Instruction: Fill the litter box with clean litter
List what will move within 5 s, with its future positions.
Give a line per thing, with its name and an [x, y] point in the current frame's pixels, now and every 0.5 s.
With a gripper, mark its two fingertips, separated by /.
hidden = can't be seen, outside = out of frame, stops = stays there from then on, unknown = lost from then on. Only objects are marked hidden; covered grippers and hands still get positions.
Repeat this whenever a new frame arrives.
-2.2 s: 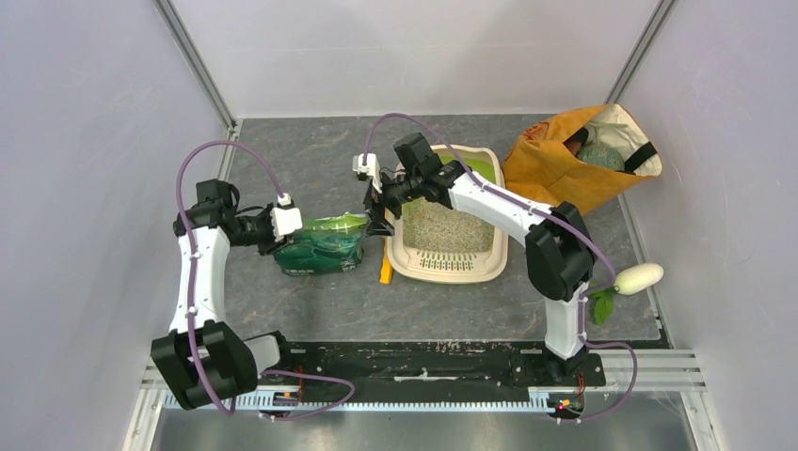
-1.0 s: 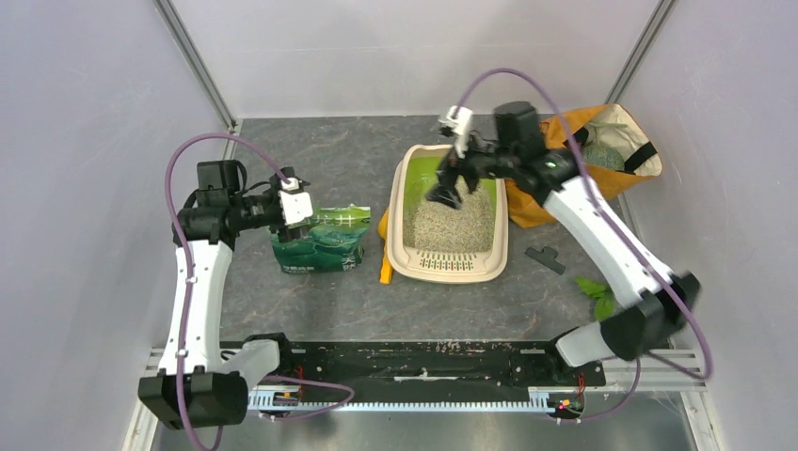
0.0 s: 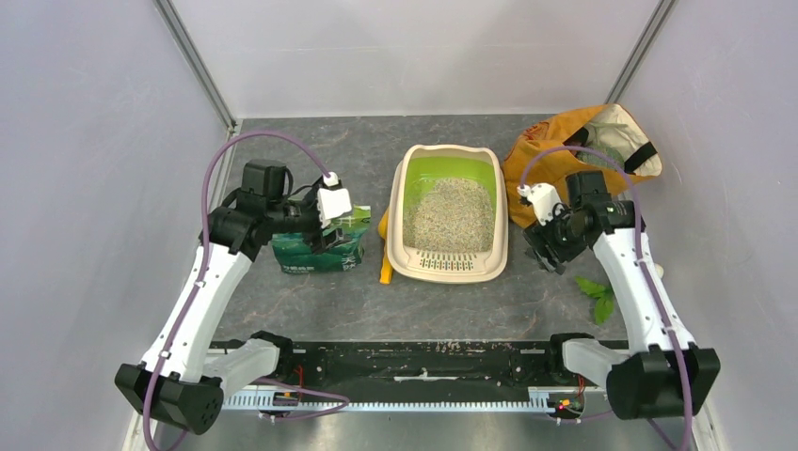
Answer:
black bag clip: [545, 259] [545, 259] [545, 259] [546, 256] [538, 244] [482, 204] [426, 223] [418, 228] [413, 228] stops
robot's left gripper: [344, 206]/[352, 238] [345, 208]/[352, 240] [343, 208]/[351, 240] [343, 207]/[351, 240] [345, 202]/[353, 237] [376, 187]/[382, 221] [399, 213]/[402, 242] [406, 224]/[407, 239] [397, 232]/[397, 232] stops
robot's right gripper: [540, 265]/[561, 249] [543, 264]/[561, 249] [541, 266]/[554, 253] [550, 258]/[551, 257] [553, 243]/[553, 243] [489, 205]/[489, 205] [439, 223]/[439, 223] [428, 229]/[428, 229] [430, 237]/[435, 200] [417, 234]/[421, 194] [409, 233]/[410, 208]

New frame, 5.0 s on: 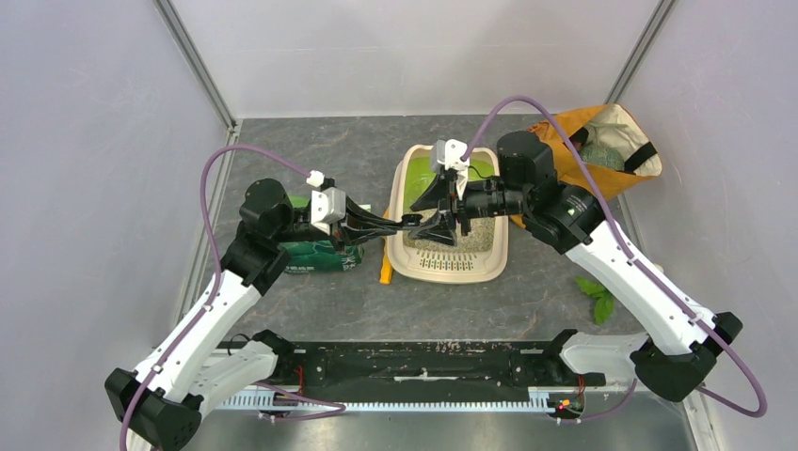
black bag clip: [410, 223] [409, 217] [407, 209] [390, 206] [348, 217] [330, 219] stops
robot's left gripper: [397, 228]/[397, 228] [392, 214]/[394, 240] [302, 172]/[312, 199] [304, 200]/[305, 226] [306, 217]/[306, 225] [306, 218]/[306, 218] stops
robot's right gripper: [409, 233]/[410, 208] [410, 218]/[410, 218] [407, 203]/[407, 203] [388, 198]/[388, 198] [362, 209]/[362, 209] [346, 213]/[346, 213] stops

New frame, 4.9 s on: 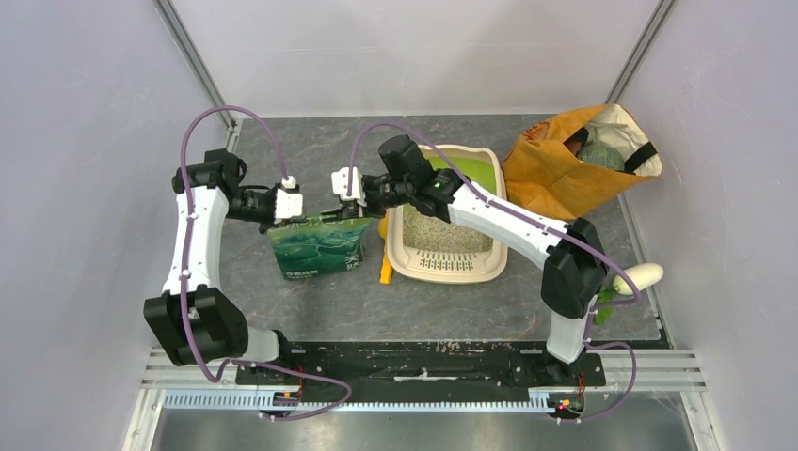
green litter bag: [318, 245] [318, 247] [317, 248] [317, 249] [317, 248] [318, 246] [307, 196] [304, 191] stops
black bag clip: [330, 214] [332, 216] [331, 219] [330, 221] [333, 219] [341, 214] [326, 163] [322, 162] [319, 158] stops
robot's left gripper: [308, 219]/[308, 219] [308, 220]/[308, 220] [308, 221]/[308, 221] [308, 222]/[308, 222] [308, 222]/[308, 222] [308, 217]/[308, 217] [295, 173]/[295, 173] [296, 183]/[296, 183] [288, 178]/[299, 194] [266, 141]/[289, 162] [260, 124]/[292, 140]
robot's right gripper: [343, 210]/[343, 210] [347, 209]/[347, 209] [347, 213]/[347, 213] [347, 213]/[347, 213] [350, 220]/[347, 209] [355, 227]/[353, 194] [377, 187]/[385, 151] [395, 197]/[405, 164] [400, 197]/[412, 163] [407, 192]/[422, 160] [457, 170]/[486, 149]

